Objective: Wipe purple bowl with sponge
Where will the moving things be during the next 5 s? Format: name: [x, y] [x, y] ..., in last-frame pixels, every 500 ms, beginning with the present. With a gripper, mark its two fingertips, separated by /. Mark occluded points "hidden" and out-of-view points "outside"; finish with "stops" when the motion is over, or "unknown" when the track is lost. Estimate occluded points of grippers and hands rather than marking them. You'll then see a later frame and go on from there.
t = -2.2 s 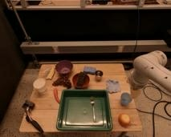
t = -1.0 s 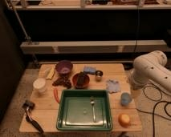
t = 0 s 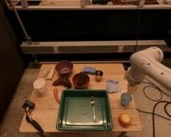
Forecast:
robot's right gripper: [128, 93]/[124, 78] [111, 75]/[107, 61] [99, 61]/[96, 49] [97, 62]/[95, 50] [94, 71]/[91, 59] [91, 71]/[89, 60] [91, 70]/[90, 59] [91, 71]/[89, 59] [92, 72]/[90, 61] [92, 72]/[91, 62] [91, 73]/[90, 63]

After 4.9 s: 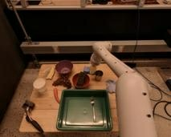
blue sponge: [90, 70] [90, 70] [90, 70] [90, 70] [90, 70] [89, 70] [86, 64] [75, 59] [68, 61] [67, 64] [67, 66]
robot's right gripper: [91, 73]/[90, 63] [89, 74]/[89, 64] [89, 74]/[89, 64] [90, 73]/[89, 63] [91, 74]/[90, 65] [90, 70]/[90, 68] [88, 63]/[88, 62] [77, 57]/[77, 57] [70, 59]/[70, 58] [68, 64]/[68, 63] [68, 64]/[68, 63]

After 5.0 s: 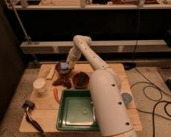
blue sponge: [67, 66] [67, 66] [67, 66] [67, 66] [64, 66] [62, 65] [62, 65] [63, 66] [65, 66] [66, 63] [64, 62]
robot's right gripper: [68, 64]/[68, 63] [68, 64]/[68, 63] [68, 64]/[68, 63] [68, 64]/[68, 63] [68, 64]/[67, 63] [63, 63]/[63, 63] [63, 62]/[63, 61] [65, 64]/[65, 64] [66, 65]/[65, 64] [69, 61]/[69, 60] [65, 59]/[65, 59]

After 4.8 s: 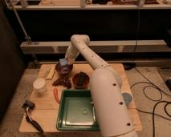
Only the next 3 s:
blue sponge: [65, 62] [61, 62] [61, 65] [62, 66] [63, 64] [59, 62] [59, 64]
robot's right gripper: [67, 60]/[67, 59] [62, 60]/[62, 59] [60, 63]/[60, 62] [65, 65]/[64, 64] [65, 62]/[65, 61] [60, 60]/[60, 59] [61, 62]/[61, 61]

